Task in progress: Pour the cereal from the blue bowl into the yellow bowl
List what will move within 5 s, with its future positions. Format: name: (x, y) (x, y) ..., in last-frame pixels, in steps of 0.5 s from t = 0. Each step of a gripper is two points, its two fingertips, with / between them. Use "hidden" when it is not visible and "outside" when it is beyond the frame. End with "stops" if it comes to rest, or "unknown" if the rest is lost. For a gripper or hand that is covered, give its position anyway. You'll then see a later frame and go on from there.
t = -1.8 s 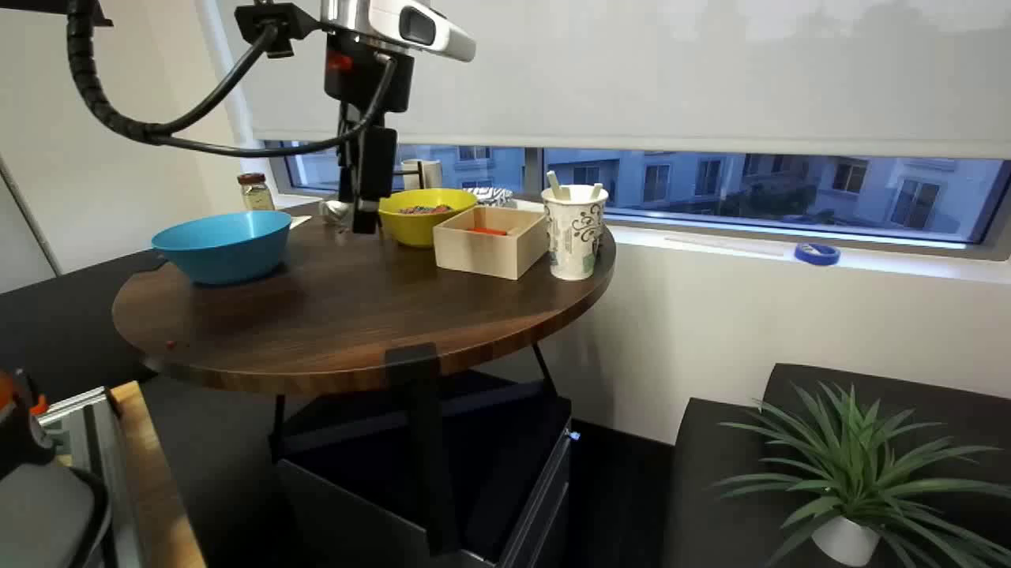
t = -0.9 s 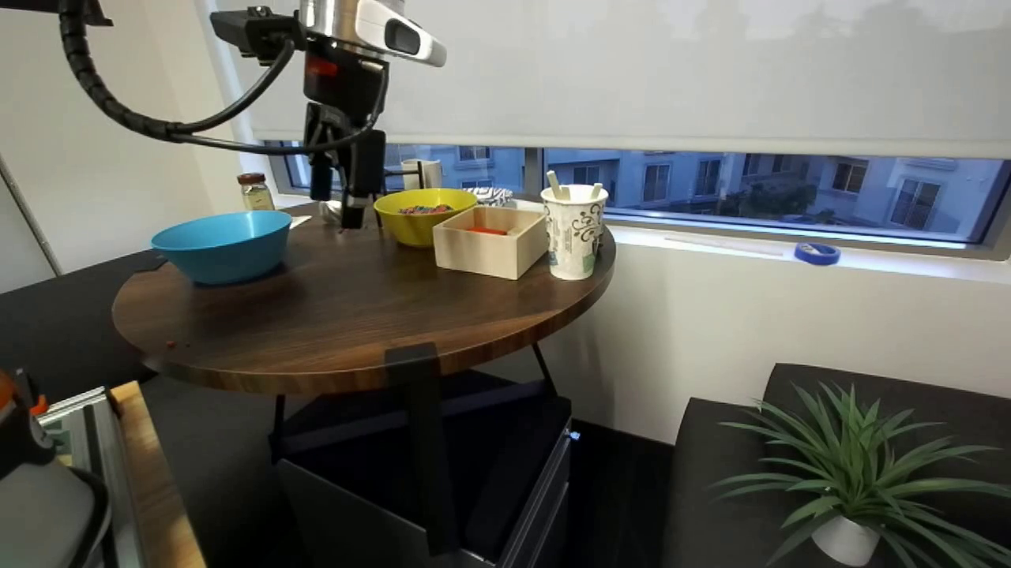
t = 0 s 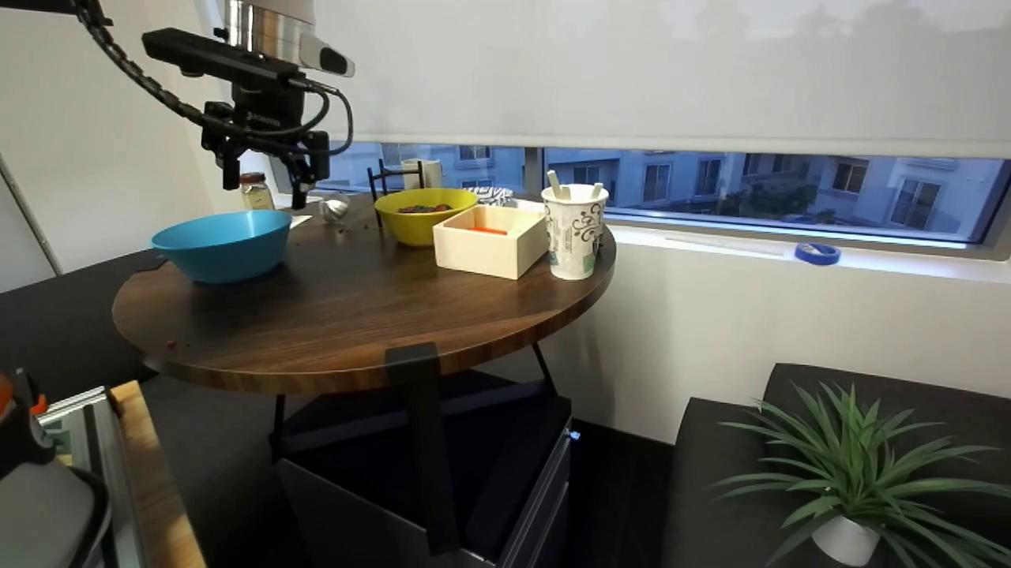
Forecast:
blue bowl: (223, 246) (223, 246) (223, 246) (223, 246) (223, 246) (222, 242) (218, 224) (221, 189) (262, 144) (313, 123) (332, 124)
gripper: (297, 208)/(235, 191) (306, 221)/(245, 203) (312, 218)/(251, 201) (308, 233)/(249, 213) (306, 249)/(258, 233) (290, 246)/(277, 240) (276, 238)/(273, 237) (279, 205)/(276, 203) (318, 146)/(314, 144) (385, 118)/(382, 117) (387, 119)/(383, 118)

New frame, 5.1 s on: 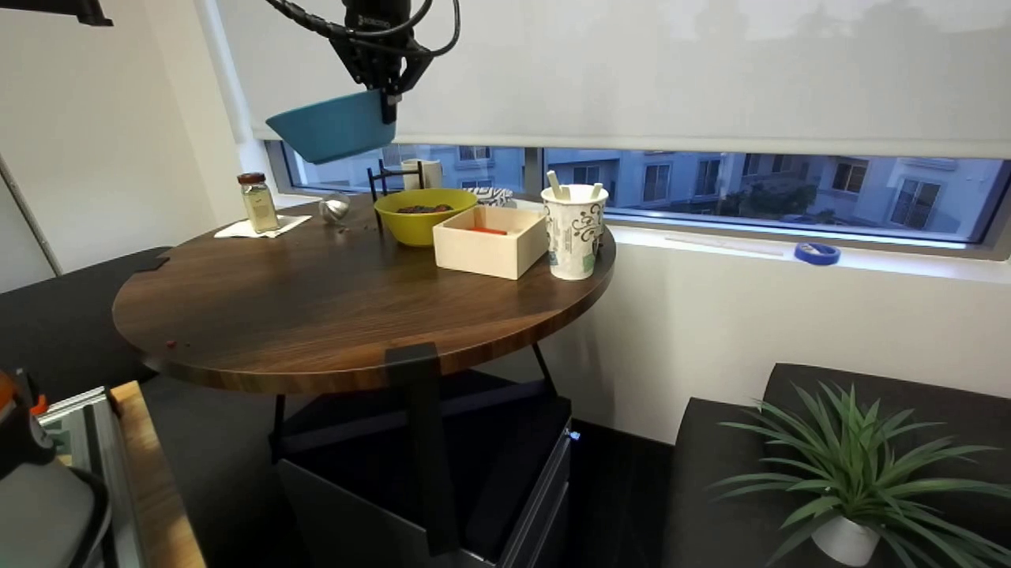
blue bowl: (333, 126) (371, 143) (415, 134) (432, 136) (450, 137) (450, 127) (450, 121) (447, 118) (443, 116) (441, 111) (422, 104)
gripper: (389, 124)/(386, 123) (424, 134)/(420, 134) (462, 116)/(459, 117) (486, 109)/(483, 111) (486, 105)/(483, 107) (477, 87)/(475, 90) (469, 75)/(467, 78) (460, 66)/(458, 70) (449, 64)/(448, 67) (449, 54)/(449, 58) (433, 40)/(431, 43)

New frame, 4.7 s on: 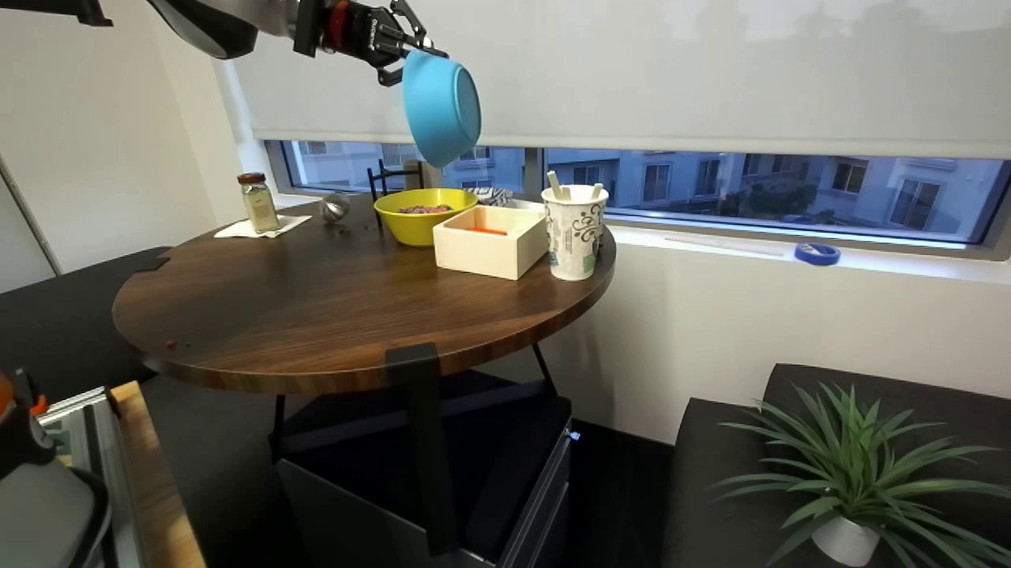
blue bowl: (441, 109) (413, 102) (385, 95) (353, 104) (314, 145) (311, 177) (321, 193) (314, 215) (309, 233) (315, 244) (317, 246)
gripper: (447, 56)/(446, 59) (427, 19)/(425, 22) (433, 12)/(429, 15) (411, 96)/(408, 96) (371, 154)/(368, 152) (375, 201)/(371, 199) (376, 206)/(373, 204) (380, 226)/(377, 225) (364, 243)/(360, 241) (371, 251)/(368, 250) (373, 252)/(370, 251)

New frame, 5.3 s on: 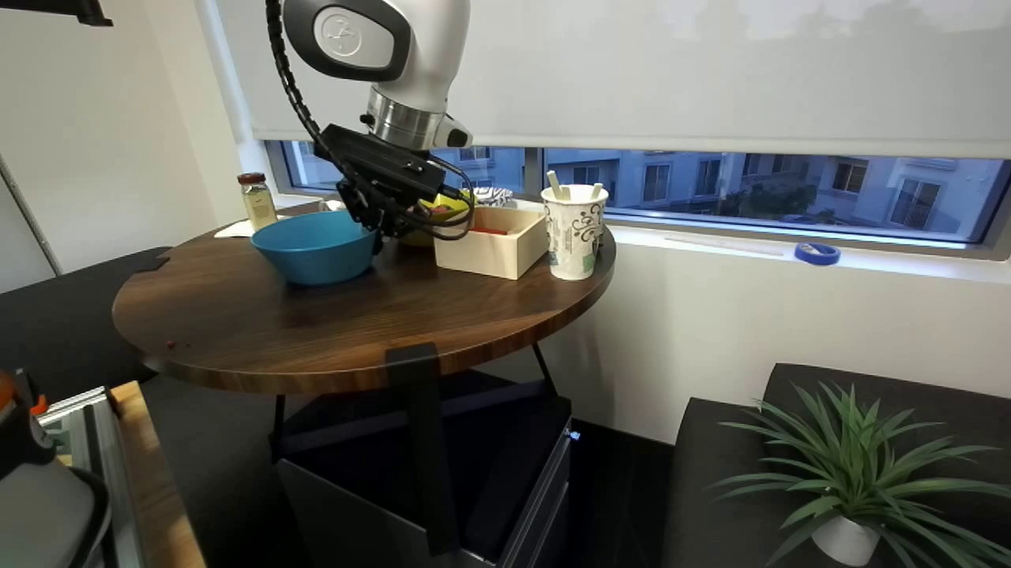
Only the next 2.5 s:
gripper: (374, 253)/(371, 251) (378, 253)/(372, 251) (403, 246)/(366, 232) (420, 184)/(361, 169) (403, 114)/(340, 113) (391, 85)/(327, 90)

